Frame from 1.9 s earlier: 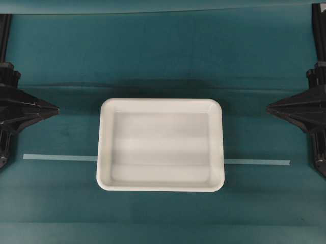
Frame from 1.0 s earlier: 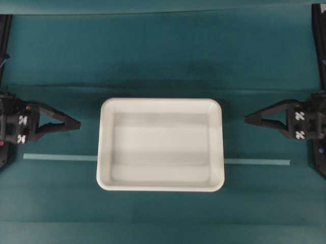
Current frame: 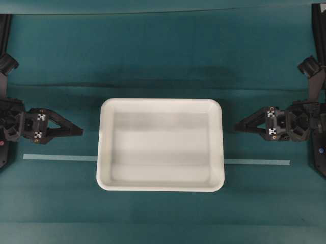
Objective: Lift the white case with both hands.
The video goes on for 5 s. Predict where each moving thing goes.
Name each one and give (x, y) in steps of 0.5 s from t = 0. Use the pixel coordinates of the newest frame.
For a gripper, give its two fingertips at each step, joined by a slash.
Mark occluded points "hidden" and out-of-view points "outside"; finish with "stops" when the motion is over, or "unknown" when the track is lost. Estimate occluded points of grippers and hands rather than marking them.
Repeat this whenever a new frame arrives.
white rectangular case: (160, 144) (160, 144) (160, 144) (160, 144) (160, 144) (161, 144) (161, 145) (162, 142) (162, 138) (163, 133) (166, 126)
robot's left gripper: (77, 129)/(87, 131) (81, 136)/(93, 139) (88, 139)/(100, 142) (95, 135)/(109, 138) (98, 135)/(112, 139) (103, 137)/(108, 138) (103, 138)/(105, 138) (104, 135)/(106, 135) (100, 128)/(102, 128) (106, 120)/(107, 120) (103, 118)/(105, 117)
robot's right gripper: (233, 126)/(244, 127) (231, 129)/(243, 132) (222, 136)/(235, 140) (209, 136)/(223, 140) (207, 137)/(221, 141) (212, 140)/(218, 142) (214, 141)/(217, 142) (212, 140)/(215, 141) (217, 136)/(220, 138) (224, 135)/(227, 136) (232, 121)/(234, 124)

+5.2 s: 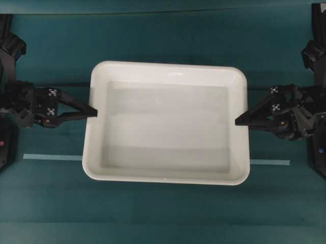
white rectangular case: (167, 123) (170, 114) (169, 99) (170, 94) (171, 99) (172, 118) (168, 127) (164, 135) (163, 139) (166, 141) (166, 141)
robot's left gripper: (101, 114)/(102, 113) (99, 105)/(100, 105) (92, 87)/(92, 86) (87, 79)/(86, 78) (87, 80)/(87, 78) (101, 112)/(102, 111) (103, 124)/(105, 123) (101, 132)/(103, 132) (100, 134)/(102, 134) (102, 136)/(104, 136) (103, 136)/(105, 136)
robot's right gripper: (236, 117)/(237, 119) (245, 104)/(246, 107) (256, 91)/(256, 95) (266, 82)/(265, 86) (265, 83)/(265, 87) (247, 109)/(248, 112) (233, 122)/(236, 124) (225, 132)/(228, 133) (220, 139)/(223, 140) (224, 139)/(227, 139) (224, 140)/(228, 141)

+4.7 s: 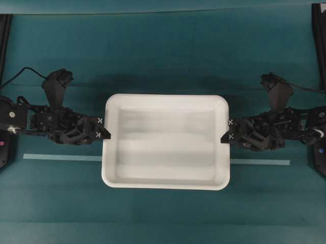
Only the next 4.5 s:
robot's left gripper: (103, 137)/(105, 136) (103, 136)/(105, 136) (91, 137)/(112, 135) (91, 136)/(114, 135) (87, 130)/(108, 130) (80, 119)/(95, 123) (70, 103)/(74, 117) (53, 86)/(49, 113) (26, 66)/(17, 105) outside
robot's right gripper: (224, 140)/(228, 140) (223, 139)/(228, 140) (218, 138)/(237, 141) (213, 134)/(234, 139) (214, 124)/(231, 131) (222, 116)/(233, 116) (227, 111)/(233, 96) (255, 105)/(255, 77) (286, 109)/(282, 68) (311, 108)/(305, 64)

